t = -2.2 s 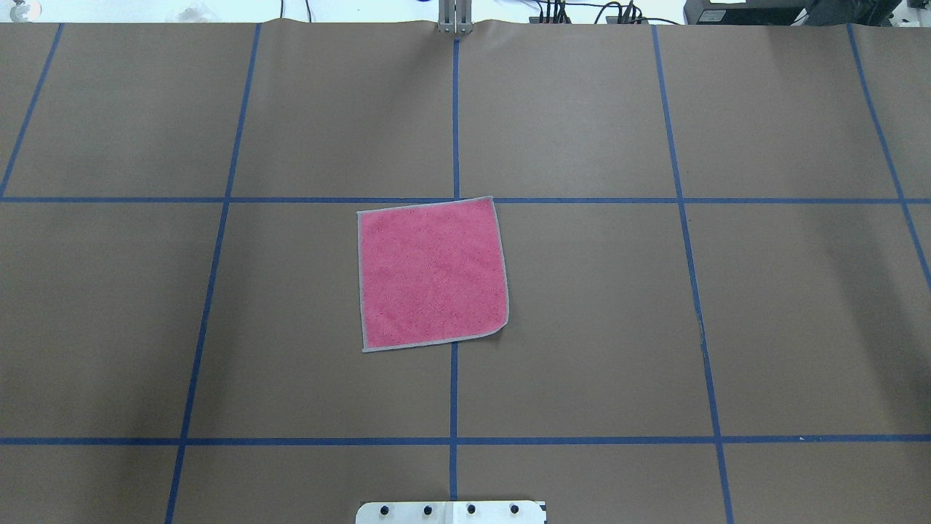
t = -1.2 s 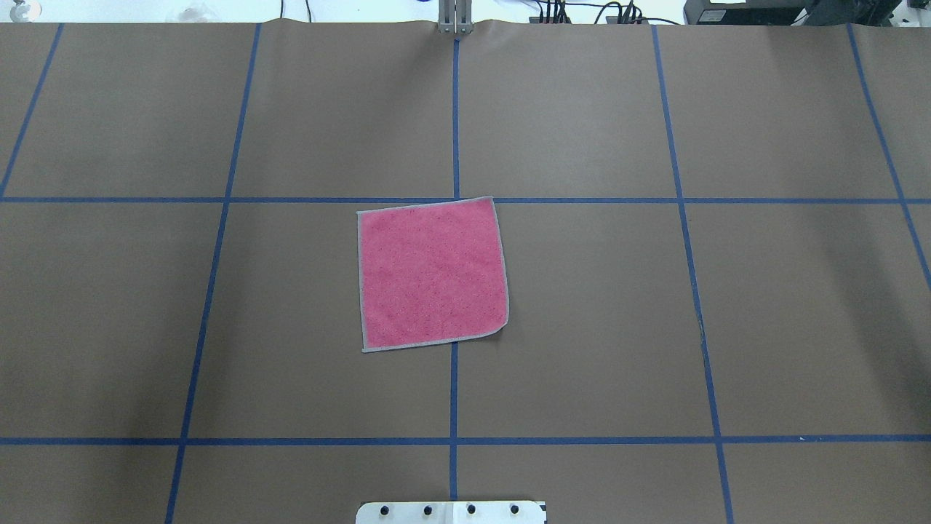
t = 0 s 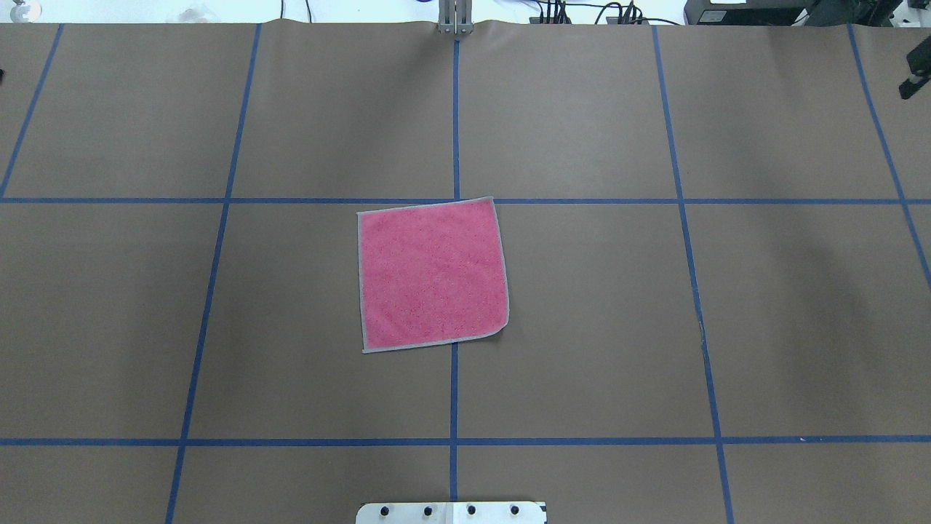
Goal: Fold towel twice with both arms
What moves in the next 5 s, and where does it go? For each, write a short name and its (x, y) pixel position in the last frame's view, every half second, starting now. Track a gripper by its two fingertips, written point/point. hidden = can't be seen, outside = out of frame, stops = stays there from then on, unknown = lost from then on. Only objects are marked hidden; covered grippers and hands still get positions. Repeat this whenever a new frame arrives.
robot's left gripper: (86, 101)/(142, 97) (248, 171)/(302, 160) (325, 238)/(378, 223) (355, 294)/(406, 280) (361, 315)/(410, 303) (356, 322)/(398, 312) (358, 333)/(400, 324) (362, 339)/(399, 331) (366, 341)/(398, 334) (370, 342)/(395, 337) (381, 340)/(388, 339)
robot's right gripper: (862, 85)/(925, 90) (794, 111)/(844, 121) (723, 141)/(773, 154) (657, 165)/(705, 182) (645, 172)/(692, 190) stops

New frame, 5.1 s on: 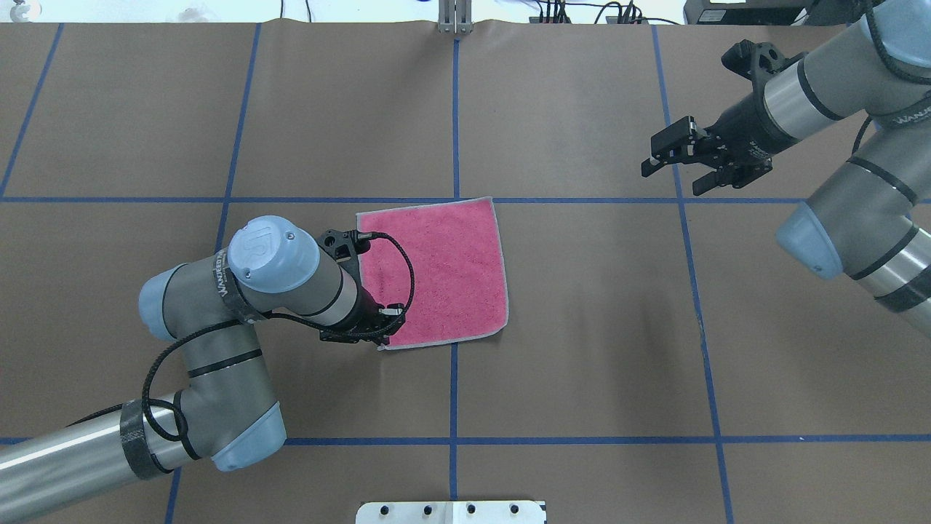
pink and grey towel: (433, 274) (435, 273) (436, 272) (436, 272) (436, 272) (436, 272) (436, 272) (436, 272) (441, 269) (446, 266) (449, 263)
robot's left gripper: (385, 340)/(388, 339) (393, 337)/(394, 337) (395, 337)/(396, 337) (395, 336)/(396, 336) (394, 337)/(395, 337) (394, 338)/(395, 337) (396, 337)/(397, 337) (396, 337)/(397, 336) (404, 338)/(405, 338) (397, 315)/(398, 315) (396, 286)/(397, 286)
robot's right gripper: (644, 173)/(692, 190) (633, 188)/(681, 205) (558, 231)/(607, 251) (508, 272)/(556, 289) (487, 291)/(533, 305) (485, 308)/(523, 318) (492, 318)/(514, 323) (502, 321)/(503, 321) (511, 326)/(511, 326) (515, 324)/(515, 324) (519, 298)/(519, 298)

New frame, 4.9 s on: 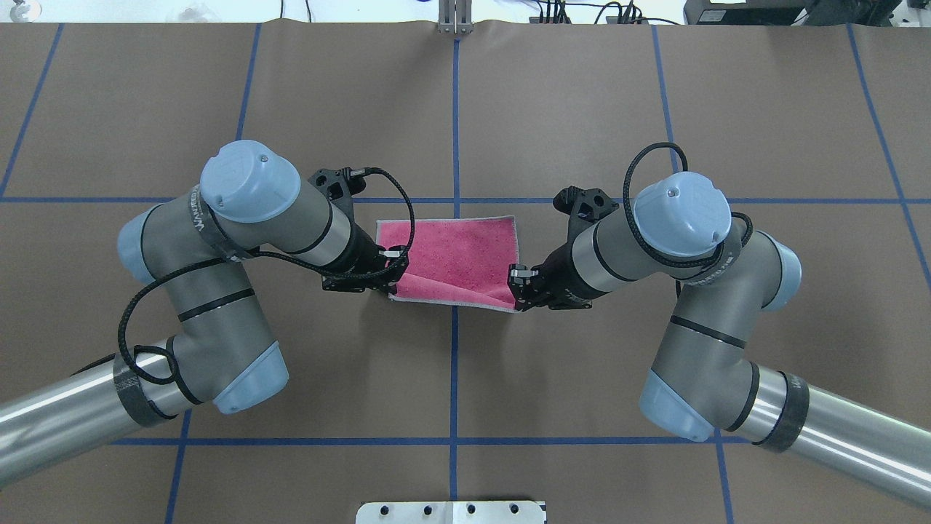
pink and grey towel: (449, 263) (449, 260) (448, 256) (448, 253) (448, 251) (449, 250) stops
robot's left gripper: (392, 290)/(393, 290) (406, 276)/(407, 275) (398, 260)/(399, 260) (394, 258)/(395, 257) (402, 253)/(403, 253) (400, 248)/(400, 247) (394, 244)/(395, 243) (392, 243)/(393, 243) (392, 244)/(393, 243) (397, 242)/(398, 241) (390, 243)/(406, 237)
robot's right gripper: (518, 306)/(519, 306) (518, 270)/(518, 270) (516, 250)/(516, 250) (509, 242)/(509, 242) (513, 241)/(513, 241) (513, 240)/(513, 240) (517, 240)/(517, 240) (522, 240)/(522, 240) (518, 238)/(518, 239) (514, 237)/(514, 237) (503, 228)/(529, 238)

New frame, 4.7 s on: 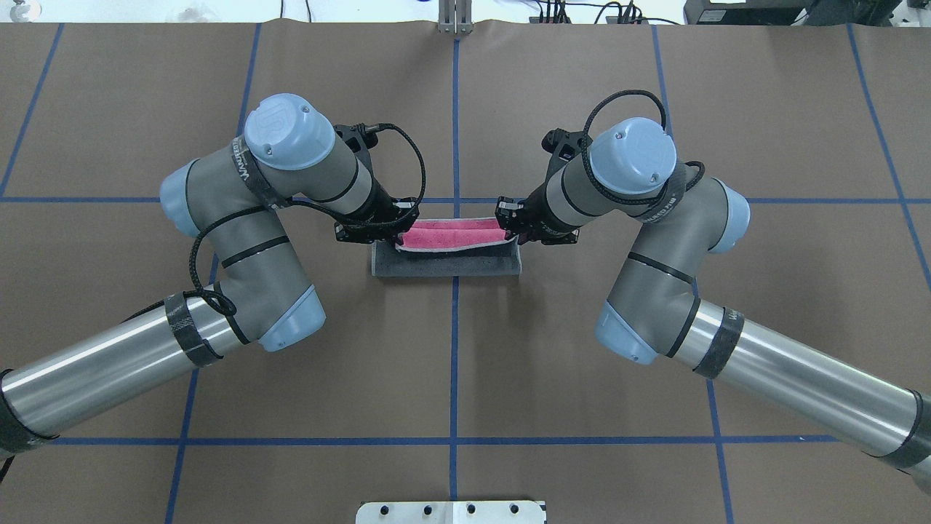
pink and grey towel: (448, 247) (447, 242) (447, 242) (447, 242) (447, 242) (447, 242) (447, 242) (452, 241) (470, 240) (487, 242) (464, 269)
robot's left gripper: (397, 241)/(399, 241) (377, 241)/(417, 228) (371, 234)/(421, 217) (356, 199)/(406, 180) (342, 183)/(392, 163) (339, 182)/(389, 162) stops
robot's right gripper: (512, 236)/(516, 238) (498, 217)/(541, 233) (499, 208)/(547, 227) (501, 216)/(547, 240) (503, 233)/(544, 265) (499, 251)/(539, 282) (505, 256)/(529, 274) (521, 255)/(521, 255) (545, 240)/(545, 240) (559, 243)/(559, 244) (513, 296)/(513, 296)

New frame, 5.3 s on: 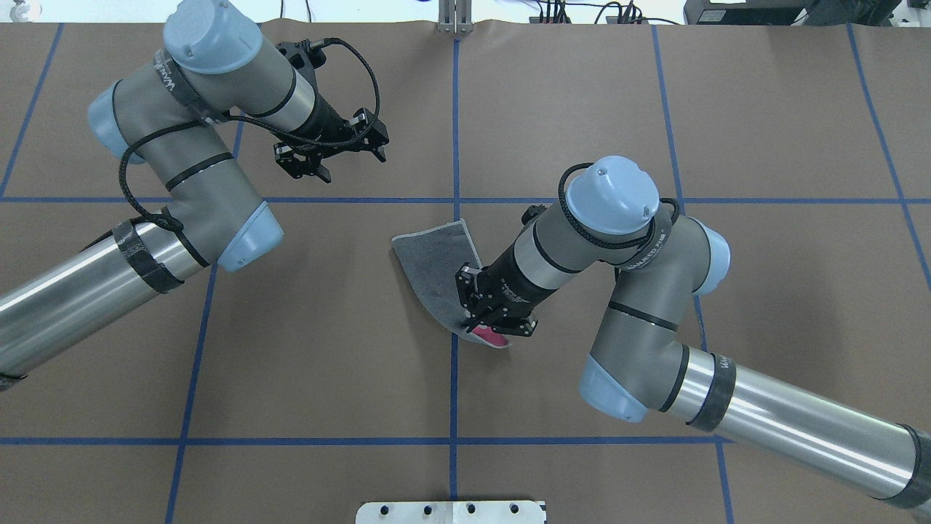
pink and grey towel: (451, 284) (439, 295) (429, 304) (422, 310) stops
robot's left gripper: (331, 177)/(381, 159) (327, 171)/(377, 153) (322, 171)/(372, 153) (321, 172)/(371, 154) (318, 193)/(367, 170) (357, 270)/(405, 240) (376, 336)/(426, 311) (372, 351)/(423, 330) (370, 364)/(421, 344) (370, 369)/(421, 349) (371, 370)/(418, 352)
robot's right gripper: (471, 323)/(471, 323) (422, 341)/(423, 341) (403, 334)/(411, 340) (387, 296)/(426, 332) (462, 213)/(504, 259) (569, 152)/(612, 193) (626, 132)/(673, 153) (653, 130)/(701, 142) (659, 131)/(707, 143) stops

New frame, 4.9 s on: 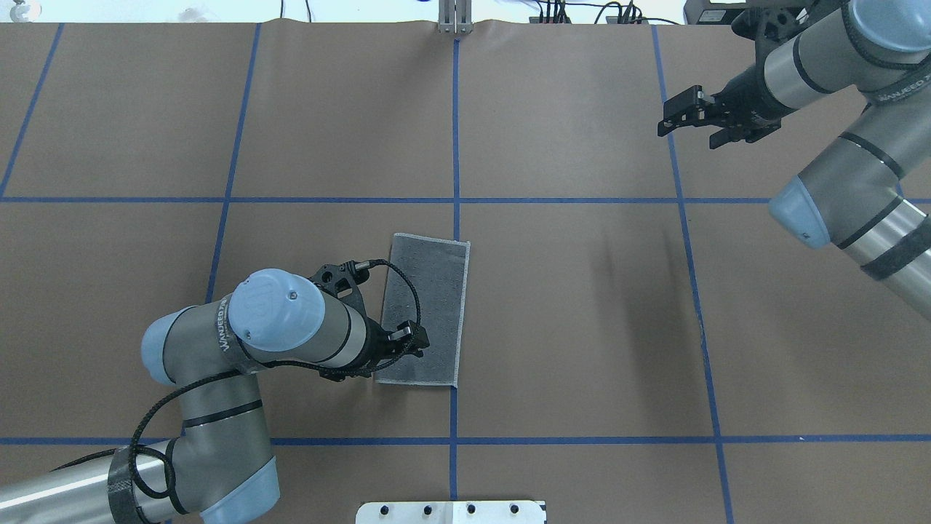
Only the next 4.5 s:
pink and grey towel: (422, 310) (422, 310) (422, 310) (422, 310) (422, 310) (424, 310) (425, 310) (426, 307) (427, 295) (427, 282)
robot's left gripper: (371, 370)/(419, 352) (371, 370)/(417, 353) (374, 370)/(414, 355) (376, 370)/(412, 356) (377, 371)/(410, 358) (379, 373)/(407, 362) (389, 370)/(398, 367) (399, 369)/(400, 368) (417, 361)/(419, 361) (419, 310)/(420, 310)

